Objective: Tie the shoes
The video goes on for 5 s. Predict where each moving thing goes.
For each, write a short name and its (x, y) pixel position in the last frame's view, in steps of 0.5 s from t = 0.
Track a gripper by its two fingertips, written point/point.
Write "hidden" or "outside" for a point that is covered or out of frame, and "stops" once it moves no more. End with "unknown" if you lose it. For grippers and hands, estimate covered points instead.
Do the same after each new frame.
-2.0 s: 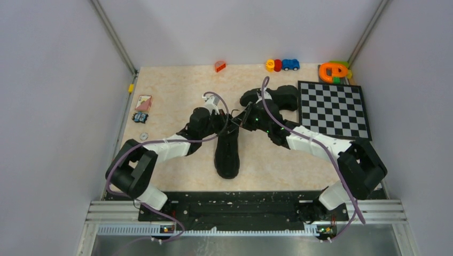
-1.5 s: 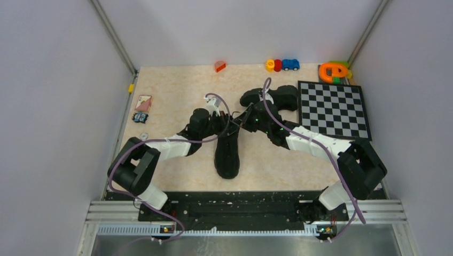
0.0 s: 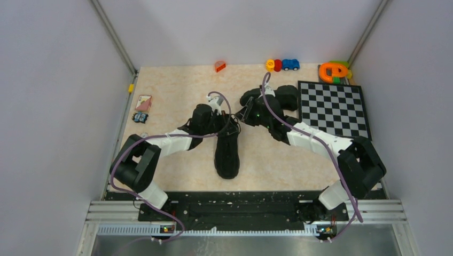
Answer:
robot's left gripper: (237, 129)/(237, 129) (237, 130)/(237, 130) (237, 130)/(237, 130) (238, 132)/(238, 132) (238, 132)/(238, 132) (238, 131)/(238, 131) (238, 132)/(238, 132) (238, 132)/(238, 132) (235, 132)/(236, 132) (230, 133)/(231, 133) (225, 118)/(231, 118)
robot's right gripper: (236, 114)/(238, 115) (245, 115)/(248, 115) (250, 136)/(254, 134) (243, 135)/(246, 133) (238, 130)/(240, 129) (238, 127)/(239, 127) stops

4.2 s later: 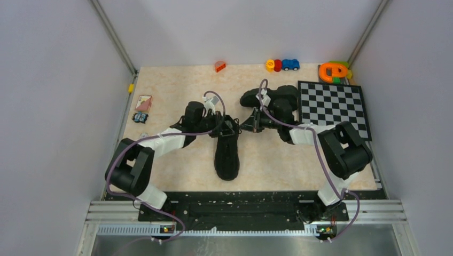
robot's left gripper: (234, 133)/(234, 132) (226, 128)/(228, 128) (227, 118)/(236, 119) (231, 119)/(241, 120) (236, 119)/(236, 119) (227, 123)/(227, 123) (224, 128)/(224, 128) (225, 128)/(225, 128) (224, 128)/(224, 128) (221, 128)/(221, 128) (216, 139)/(216, 139)
robot's right gripper: (239, 127)/(239, 127) (238, 128)/(238, 128) (237, 128)/(237, 128) (236, 129)/(236, 129) (237, 130)/(237, 130) (235, 136)/(235, 136) (240, 141)/(240, 141) (238, 140)/(245, 135) (236, 146)/(240, 142) (238, 146)/(238, 146) (252, 149)/(252, 149)

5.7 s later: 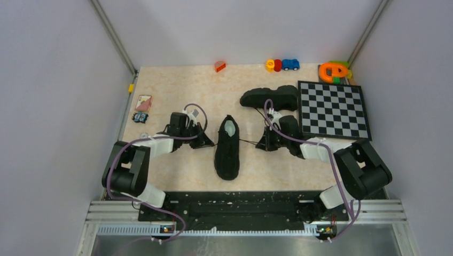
black lace-up shoe: (227, 149) (227, 149) (227, 149) (227, 149) (227, 149) (227, 149) (227, 149) (217, 138) (184, 124) (177, 120) (177, 120)
robot's left gripper: (212, 143)/(212, 143) (210, 142)/(210, 142) (209, 142)/(209, 142) (200, 137)/(207, 134) (190, 137)/(202, 136) (209, 155)/(226, 155) (217, 160)/(237, 161) (217, 160)/(233, 160) (181, 138)/(192, 134) (176, 129)/(193, 123) (177, 129)/(195, 123)
robot's right gripper: (258, 146)/(258, 146) (260, 142)/(260, 142) (261, 142)/(261, 142) (259, 137)/(267, 136) (270, 134)/(280, 131) (276, 133)/(286, 131) (275, 135)/(285, 133) (274, 137)/(284, 135) (277, 120)/(289, 123) (281, 104)/(287, 115) (282, 96)/(286, 106)

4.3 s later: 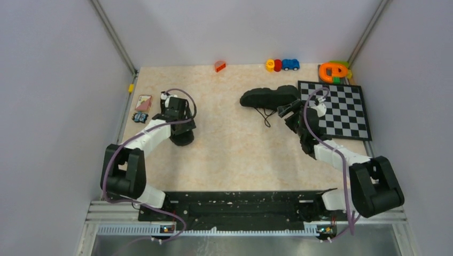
black lace-up shoe: (270, 98) (270, 98) (270, 96) (274, 98) (276, 128) (260, 143) (248, 145) stops
robot's left gripper: (174, 131)/(191, 126) (172, 127)/(190, 120) (177, 133)/(195, 127) (177, 132)/(196, 127) (185, 135)/(201, 131) (191, 140)/(207, 137) (207, 141)/(222, 141) (228, 126)/(238, 138) (236, 118)/(241, 133) (238, 119)/(242, 133) (241, 121)/(243, 135)
robot's right gripper: (280, 108)/(289, 117) (282, 103)/(286, 114) (282, 96)/(282, 96) (276, 84)/(276, 84) (283, 119)/(283, 119) (248, 128)/(253, 129) (243, 116)/(259, 114) (265, 149)/(278, 146) (265, 152)/(277, 145) (268, 147)/(270, 145) (274, 124)/(274, 124)

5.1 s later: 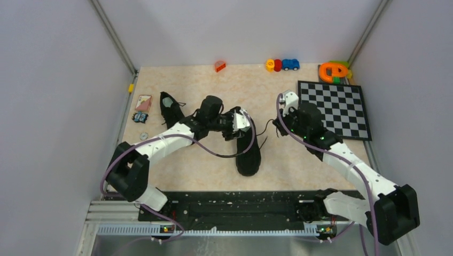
robot's left gripper: (243, 120)/(244, 135) (251, 125)/(249, 139) (253, 130)/(251, 140) (250, 130)/(247, 142) (256, 130)/(253, 138) (252, 137)/(252, 137) stops
robot's right gripper: (274, 121)/(274, 121) (279, 115)/(279, 115) (275, 106)/(275, 106) (275, 108)/(275, 108) (276, 110)/(276, 110) (271, 112)/(271, 112) (259, 120)/(259, 120) (267, 130)/(273, 129) (261, 145)/(267, 142) (257, 140)/(257, 140) (262, 125)/(262, 125)

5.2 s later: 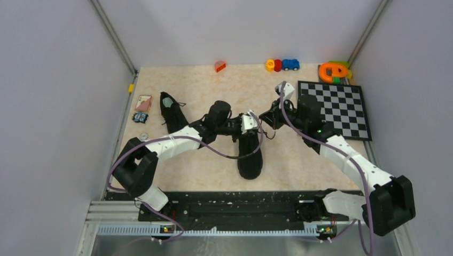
robot's right gripper: (260, 115)/(260, 115) (256, 98)/(260, 95) (266, 140)/(273, 136) (272, 144)/(278, 149) (267, 148)/(271, 155) (267, 148)/(267, 148) (280, 103)/(280, 103) (251, 107)/(251, 107) (251, 133)/(251, 133) (252, 126)/(252, 126) (253, 118)/(253, 118)

